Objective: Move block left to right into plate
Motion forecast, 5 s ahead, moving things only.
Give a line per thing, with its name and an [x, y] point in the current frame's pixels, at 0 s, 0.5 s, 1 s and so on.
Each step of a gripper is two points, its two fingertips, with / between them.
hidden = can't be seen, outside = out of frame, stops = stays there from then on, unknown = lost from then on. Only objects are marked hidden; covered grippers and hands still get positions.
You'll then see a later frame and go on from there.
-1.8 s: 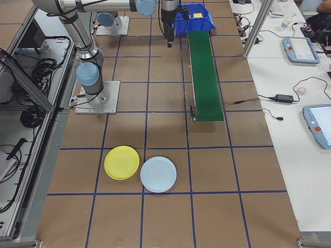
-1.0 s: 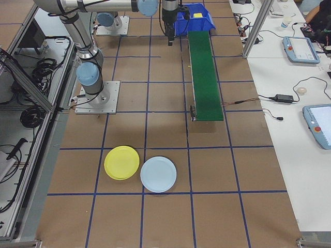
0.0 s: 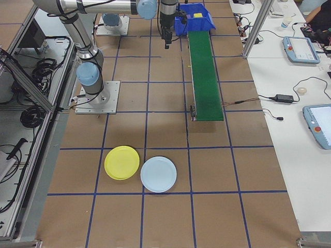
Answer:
purple block: hidden hidden hidden hidden [189, 12] [191, 11] [195, 12] [197, 24] [199, 33] [200, 36] hidden
robot's left gripper: outside/[186, 3] [186, 9]/[189, 14] [187, 12]/[189, 17] [187, 17]/[188, 20] [188, 19]/[188, 21] [190, 6]/[191, 8] [194, 12]/[195, 15] [198, 23]/[199, 29] [199, 22]/[200, 29] [201, 7]/[203, 14] [199, 6]/[202, 13]
robot's right gripper: [164, 40]/[167, 49] [164, 38]/[167, 48] [164, 38]/[167, 48] [164, 39]/[166, 48] [164, 39]/[166, 48] [164, 39]/[166, 48] [164, 39]/[166, 48] [164, 39]/[167, 49] [164, 39]/[167, 49] [173, 40]/[176, 50] [194, 39]/[195, 51]

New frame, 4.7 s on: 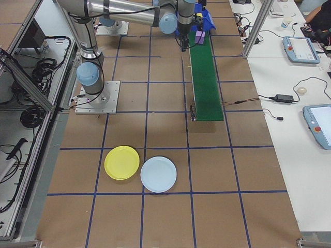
purple block: [200, 37] hidden hidden hidden [201, 53] [201, 55] [202, 58] [202, 60] [202, 79] [202, 100] [184, 132]
yellow block: [198, 16] [198, 16] [198, 15] [198, 15] [197, 14] hidden hidden hidden hidden [199, 40] [199, 44]
robot's left gripper: [200, 4]/[204, 10] [198, 10]/[201, 16] [197, 18]/[198, 20] [198, 13]/[199, 15] [195, 9]/[196, 11] [198, 23]/[198, 27] [197, 27]/[197, 34] [196, 14]/[196, 22] outside outside outside
robot's right gripper: [181, 40]/[183, 51] [200, 40]/[200, 52] [203, 45]/[204, 57] [204, 46]/[203, 58] [205, 46]/[203, 57] [205, 46]/[203, 58] [205, 47]/[203, 58] [204, 56]/[203, 63] [204, 68]/[206, 73] [202, 94]/[206, 100] [189, 127]/[195, 133]

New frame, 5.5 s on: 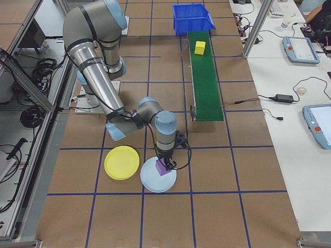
purple block: [163, 166] [162, 169] [160, 173] stops
yellow block: [200, 48] [200, 51] [200, 54] [201, 58] [202, 61] [202, 64] [202, 68] [203, 72] [203, 80] [203, 91] [182, 117]
robot's right gripper: [163, 160]/[169, 168] [150, 167]/[159, 182] [153, 164]/[161, 179] [172, 143]/[179, 157] [193, 99]/[200, 110] [202, 65]/[206, 77] [208, 60]/[208, 72] [208, 64]/[206, 76] [205, 72]/[204, 76] [204, 85]/[206, 88] [193, 120]/[197, 124]

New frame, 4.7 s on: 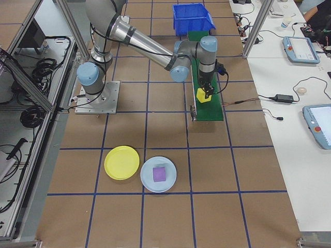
yellow block: [203, 95] [169, 130] [137, 163] [133, 162] [128, 161] stops
robot's right gripper: [203, 95]/[206, 98] [179, 136]/[183, 141] [136, 161]/[137, 167] [126, 152]/[127, 165] [128, 149]/[131, 165] [137, 145]/[141, 161] [165, 126]/[172, 138] [179, 106]/[187, 117] [184, 85]/[191, 95] [182, 59]/[188, 69] [177, 40]/[182, 50]

